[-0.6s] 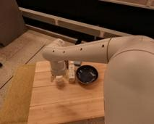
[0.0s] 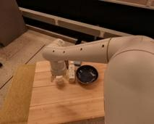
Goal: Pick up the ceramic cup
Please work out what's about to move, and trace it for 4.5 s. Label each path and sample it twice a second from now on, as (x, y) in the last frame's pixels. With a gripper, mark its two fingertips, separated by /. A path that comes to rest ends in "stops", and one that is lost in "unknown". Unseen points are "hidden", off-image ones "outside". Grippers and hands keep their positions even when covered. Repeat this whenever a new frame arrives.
robot's right gripper: (54, 81)/(69, 80) (54, 81)/(69, 80) (54, 81)/(69, 80) (54, 81)/(69, 80) (54, 76)/(69, 74) (58, 75)/(72, 72) (56, 74)/(70, 72) (57, 77)/(69, 74) (58, 77)/(70, 75) (60, 80)/(69, 78)

